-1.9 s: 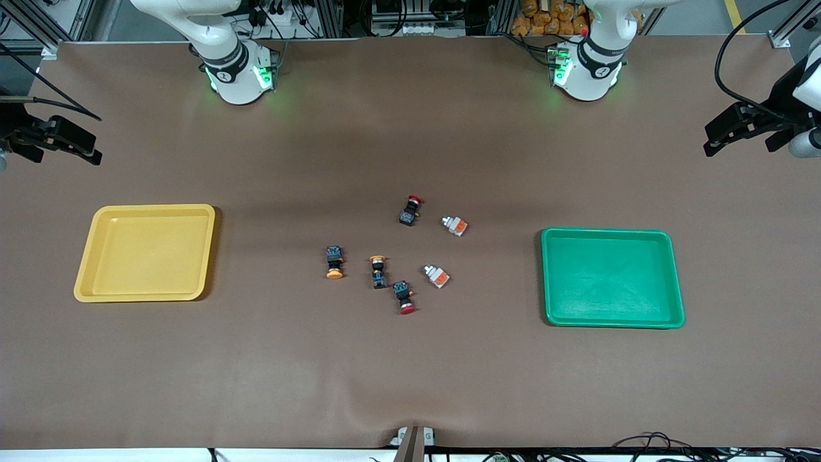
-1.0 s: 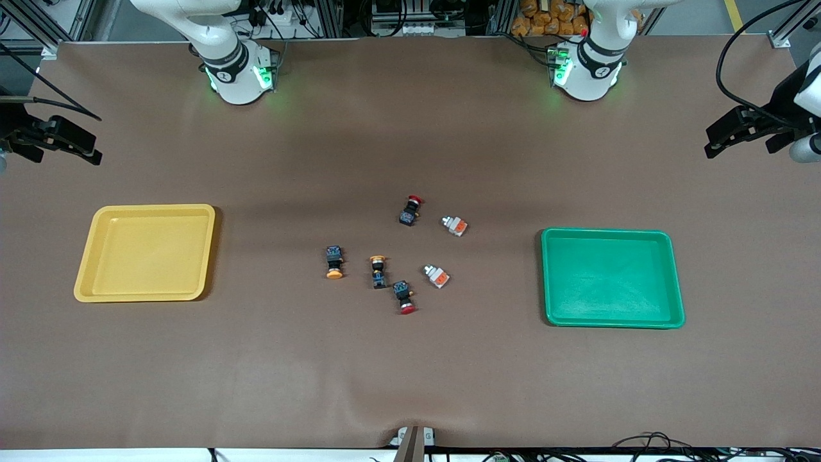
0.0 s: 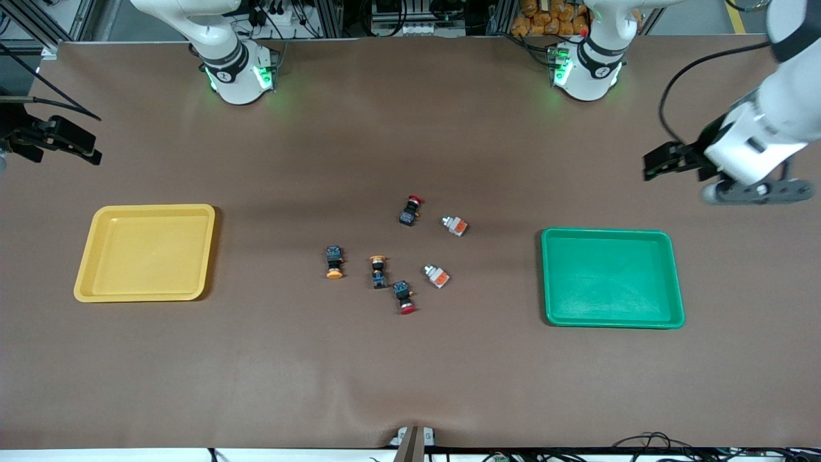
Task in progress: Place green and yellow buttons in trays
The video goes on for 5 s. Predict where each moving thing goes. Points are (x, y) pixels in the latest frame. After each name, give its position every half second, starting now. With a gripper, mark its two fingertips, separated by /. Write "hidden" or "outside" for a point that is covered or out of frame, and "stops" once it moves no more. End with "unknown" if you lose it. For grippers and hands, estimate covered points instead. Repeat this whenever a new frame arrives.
robot's left gripper: (647, 177)/(697, 177) (598, 199)/(643, 195) (536, 217)/(574, 201) (492, 237)/(520, 211) (468, 240)/(489, 211) (453, 235)/(471, 207) (440, 236)/(457, 209) (430, 238)/(443, 210) (434, 234)/(445, 206) (445, 236)/(457, 207) (451, 237)/(459, 216)
robot's right gripper: (43, 157)/(97, 159) (43, 157)/(97, 160) (43, 157)/(97, 160) (43, 158)/(97, 160) (45, 155)/(99, 157) (47, 154)/(100, 156) (77, 170)/(129, 170) (153, 232)/(198, 229) (229, 273)/(267, 267) (306, 280)/(341, 274) (314, 268)/(347, 264)

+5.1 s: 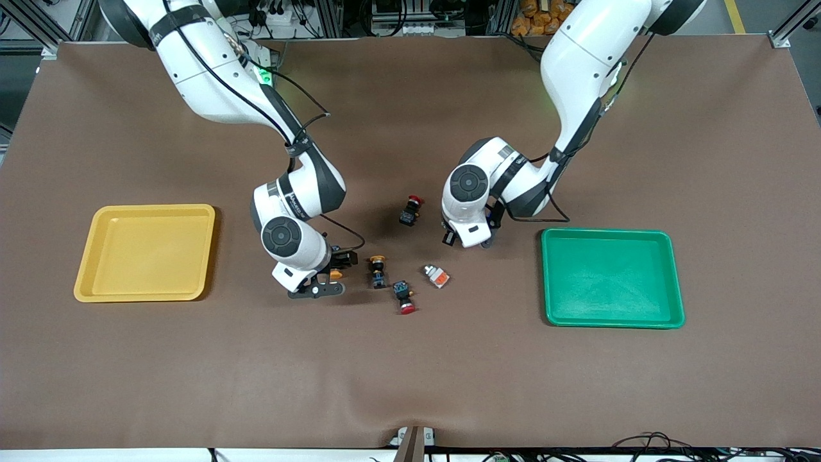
white and orange button switch: hidden (491, 237) (542, 250) (583, 259) (623, 267) (635, 272) (632, 276) hidden hidden (631, 277) (631, 277)
yellow-capped black button: (333, 262) (332, 263) (316, 269) (256, 265) (191, 260) hidden hidden (168, 262) stops
robot's left gripper: (452, 234)/(458, 220) (486, 245)/(493, 231) (544, 259)/(551, 246) (571, 266)/(580, 253) (618, 270)/(630, 259) (635, 278)/(647, 269) (622, 289)/(650, 269) (580, 292)/(609, 272) (529, 288)/(557, 266) (504, 297)/(531, 273) (470, 294)/(495, 269)
robot's right gripper: (315, 267)/(348, 263) (325, 266)/(343, 264) (315, 271)/(330, 269) (207, 274)/(223, 272) (141, 257)/(156, 254) (151, 263)/(183, 253) (215, 274)/(248, 262) (274, 282)/(307, 268) (330, 275)/(364, 264) (350, 281)/(383, 270) (364, 281)/(396, 269)

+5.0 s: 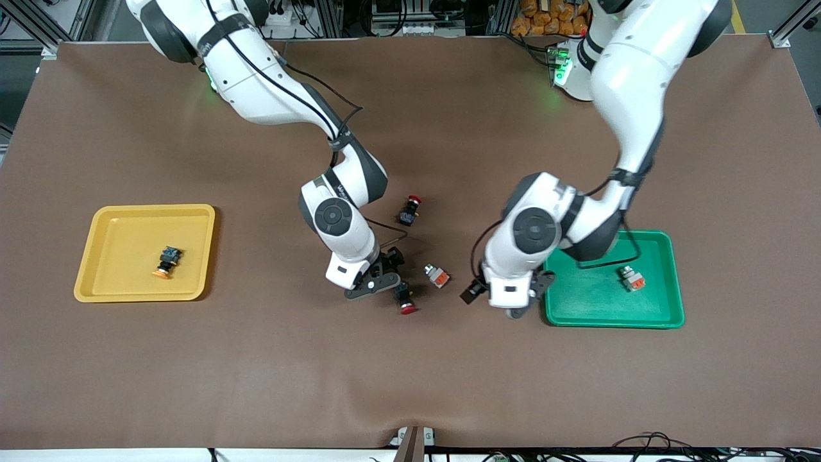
white and orange button switch: (436, 276) (436, 276) (437, 275) (437, 274) (459, 273) (515, 271) (571, 270) (572, 277) stops
yellow-capped black button: hidden hidden hidden hidden (166, 265) (153, 261) (141, 258) stops
robot's left gripper: (472, 295)/(497, 269) (455, 287)/(477, 261) (434, 288)/(453, 261) (433, 284)/(447, 264) (444, 290)/(453, 279) (527, 289)/(539, 278) (571, 274)/(583, 264) (568, 286)/(591, 267) (564, 286)/(593, 264) (576, 275)/(608, 255) (604, 222)/(648, 205)
robot's right gripper: (363, 281)/(395, 270) (374, 284)/(389, 279) (337, 294)/(350, 291) (216, 298)/(229, 296) (145, 269)/(157, 267) (119, 263)/(134, 257) (124, 275)/(156, 263) (131, 251)/(168, 243) (97, 209)/(142, 203) (71, 171)/(121, 165) (65, 159)/(115, 154)

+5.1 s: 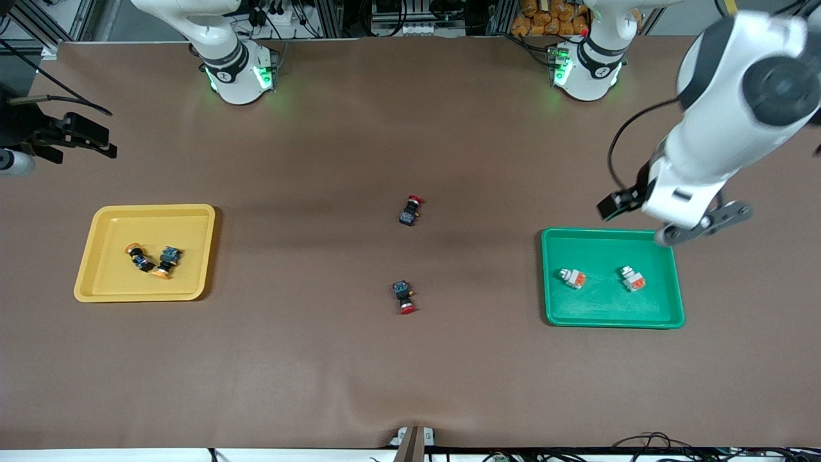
robot's left gripper: (609, 216)/(654, 199) (638, 200)/(688, 186) (650, 192)/(701, 177) (673, 184)/(726, 170) (703, 172)/(757, 160) (714, 157)/(770, 146) (713, 148)/(770, 143) (704, 153)/(763, 151) (699, 175)/(757, 174) stops
robot's right gripper: (64, 158)/(114, 153) (59, 156)/(109, 151) (55, 155)/(106, 150) (54, 155)/(105, 149) (55, 154)/(106, 148) (49, 153)/(101, 148) stops

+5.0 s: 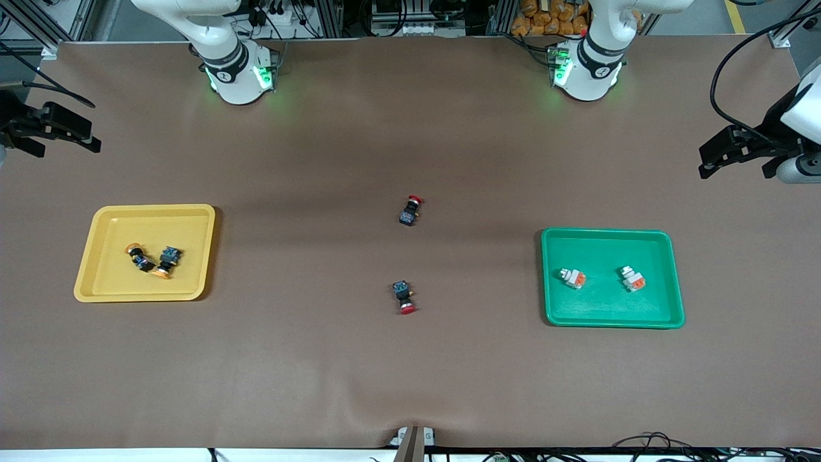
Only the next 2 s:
robot's left gripper: (704, 176)/(762, 174) (704, 174)/(762, 173) (703, 172)/(762, 175) (684, 170)/(742, 173) (698, 164)/(756, 165)

